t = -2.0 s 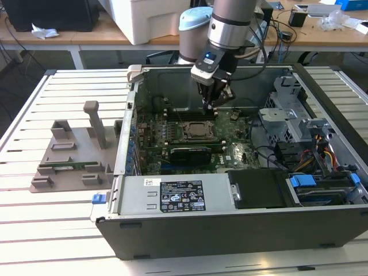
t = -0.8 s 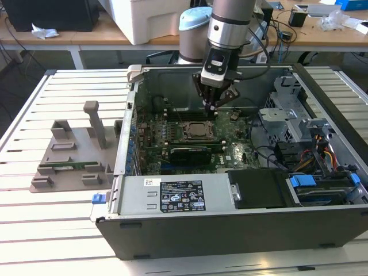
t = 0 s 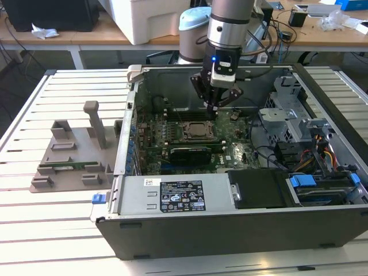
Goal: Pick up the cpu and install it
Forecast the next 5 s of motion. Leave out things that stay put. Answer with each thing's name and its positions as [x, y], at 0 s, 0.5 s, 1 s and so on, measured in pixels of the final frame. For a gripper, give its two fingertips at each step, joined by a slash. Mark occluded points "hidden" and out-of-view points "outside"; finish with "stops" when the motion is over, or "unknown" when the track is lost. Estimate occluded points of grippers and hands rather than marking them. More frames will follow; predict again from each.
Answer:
gripper: [210, 116]/[210, 116] [211, 117]/[210, 117] [212, 117]/[211, 117] [213, 117]/[212, 117] [213, 117]/[213, 117] [214, 117]/[214, 117] [215, 118]/[215, 118] [214, 114]/[214, 114] [214, 111]/[213, 111] [213, 111]/[213, 111] [200, 112]/[200, 112]

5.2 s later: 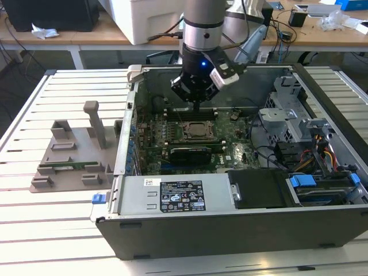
thin metal CPU socket lever: [178, 114] [178, 114] [178, 114] [178, 114] [178, 114] [180, 114] [188, 115] [194, 116] stops
gripper: [195, 112]/[195, 112] [187, 112]/[187, 112] [177, 112]/[176, 112] [170, 110]/[169, 110] [168, 106]/[168, 106] [173, 106]/[173, 106] [181, 106]/[181, 106] [186, 108]/[186, 108] [189, 113]/[189, 113] stops

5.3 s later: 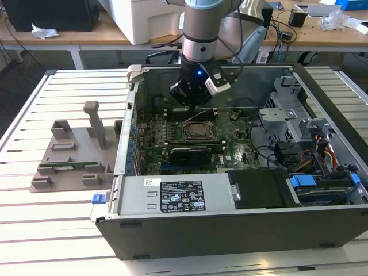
gripper: [190, 114]/[190, 114] [194, 115]/[194, 115] [197, 116]/[197, 116] [199, 118]/[199, 118] [200, 119]/[200, 119] [201, 120]/[201, 120] [201, 118]/[201, 118] [202, 124]/[202, 124] [203, 130]/[203, 130] [204, 133]/[204, 133] [205, 124]/[205, 124]

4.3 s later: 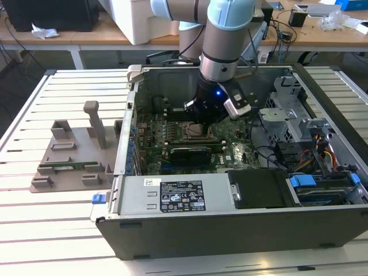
gripper: [204, 133]/[204, 133] [205, 128]/[204, 128] [206, 119]/[205, 119] [206, 118]/[206, 118] [206, 118]/[206, 118] [206, 120]/[206, 120] [206, 120]/[206, 120] [202, 131]/[202, 131] [194, 135]/[194, 135] [187, 139]/[186, 139] [182, 141]/[182, 141]

